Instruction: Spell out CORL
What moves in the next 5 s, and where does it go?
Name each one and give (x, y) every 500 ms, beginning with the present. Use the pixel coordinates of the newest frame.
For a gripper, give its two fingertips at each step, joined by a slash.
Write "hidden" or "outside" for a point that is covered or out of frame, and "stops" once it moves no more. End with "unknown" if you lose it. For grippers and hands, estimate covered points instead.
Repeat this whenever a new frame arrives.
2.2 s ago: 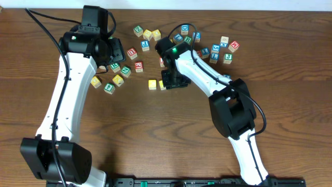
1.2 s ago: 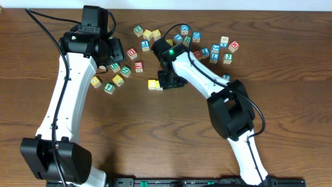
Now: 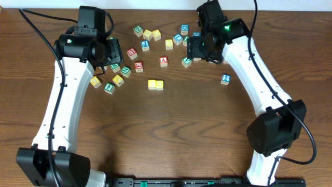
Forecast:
robot's right gripper: (189, 53)/(207, 54) (194, 51)/(212, 53) (194, 51)/(212, 53) (194, 51)/(212, 53) (194, 51)/(213, 53) (195, 51)/(214, 52) (199, 48)/(218, 51) (204, 46)/(223, 49) stops

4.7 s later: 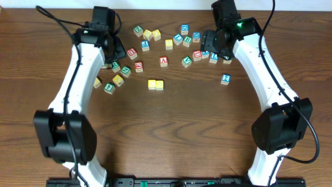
green R block: (115, 67) (115, 67) (115, 67) (115, 67) (115, 67) (116, 66) (116, 66) (131, 69) (149, 73) (164, 77) (167, 81)
robot's left gripper: (103, 59)/(118, 53) (107, 62)/(120, 55) (106, 61)/(119, 54) (107, 61)/(120, 54) (110, 68)/(121, 62) (113, 67)/(119, 63) (113, 66)/(118, 63) (124, 55)/(130, 54) (158, 71)/(164, 71) (161, 74)/(167, 75) (165, 79)/(171, 80)
robot's right gripper: (205, 46)/(223, 50) (205, 47)/(224, 51) (205, 48)/(224, 52) (205, 48)/(224, 52) (205, 48)/(224, 52) (206, 48)/(226, 52) (206, 48)/(226, 52) (206, 48)/(226, 53) (209, 47)/(230, 52) (219, 45)/(240, 51) (219, 46)/(240, 52)

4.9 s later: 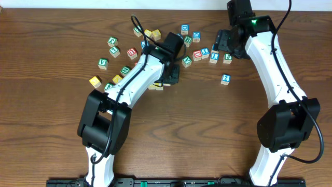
robot's left gripper: (164, 78)/(170, 79) (166, 83)/(172, 83) (167, 81)/(173, 81) (166, 83)/(172, 83) (165, 81)/(174, 82) (161, 67)/(171, 67) (125, 54)/(135, 52) (118, 54)/(127, 52) stops
robot's right gripper: (219, 46)/(240, 52) (219, 48)/(240, 53) (219, 49)/(240, 54) (220, 49)/(240, 54) (219, 49)/(240, 54) (218, 48)/(242, 55) (218, 39)/(237, 45) (216, 49)/(231, 55) (212, 52)/(226, 58) (210, 57)/(221, 61) (211, 57)/(218, 59)

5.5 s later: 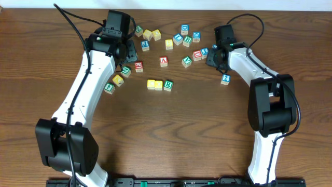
robot's left gripper: (118, 56)/(127, 54) (118, 56)/(127, 54) (118, 56)/(127, 54) (118, 56)/(127, 54) (118, 56)/(127, 54) (118, 56)/(127, 54) (118, 56)/(127, 54) (118, 56)/(127, 54) (119, 63)/(126, 62) (129, 78)/(130, 78) (134, 79)/(135, 79)
robot's right gripper: (212, 62)/(218, 63) (211, 66)/(216, 66) (198, 80)/(202, 80) (185, 88)/(190, 87) (183, 85)/(188, 85) (183, 84)/(188, 84) (182, 87)/(190, 87) (182, 81)/(189, 82) (174, 79)/(178, 79) (171, 81)/(173, 80) (174, 86)/(175, 86)

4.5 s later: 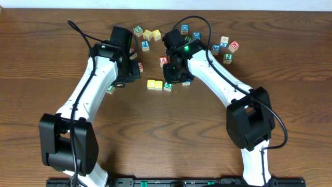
yellow C block: (151, 85) (151, 85) (151, 85) (151, 85) (151, 85) (151, 85) (151, 85) (152, 85) (153, 85) (157, 85) (160, 85)
yellow O block: (159, 85) (159, 85) (159, 85) (159, 85) (159, 85) (159, 85) (159, 85) (159, 85) (161, 85) (165, 85) (168, 86)
green R block: (168, 86) (168, 86) (167, 85) (167, 85) (167, 85) (167, 85) (167, 85) (167, 85) (169, 85) (172, 85) (176, 85)
robot's left gripper: (129, 78)/(130, 78) (134, 79)/(135, 79) (141, 83)/(142, 83) (141, 82)/(142, 82) (141, 82)/(142, 82) (142, 82)/(143, 82) (140, 83)/(141, 83) (143, 83)/(144, 83) (148, 87)/(149, 87) (150, 87)/(151, 87) (153, 85)/(153, 85)
robot's right gripper: (171, 81)/(173, 80) (174, 86)/(175, 86) (173, 85)/(174, 85) (172, 83)/(173, 83) (179, 71)/(182, 71) (195, 63)/(198, 64) (196, 63)/(200, 63) (199, 62)/(203, 62) (199, 62)/(203, 63) (199, 63)/(204, 64) (199, 65)/(204, 65)

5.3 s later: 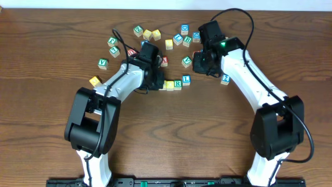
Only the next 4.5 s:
robot's right gripper: (198, 68)/(202, 69) (198, 69)/(202, 70) (191, 64)/(193, 65) (187, 71)/(187, 71) (183, 73)/(183, 73) (184, 75)/(184, 75) (184, 77)/(184, 77) (184, 77)/(184, 77) (184, 75)/(184, 75) (198, 75)/(198, 75)

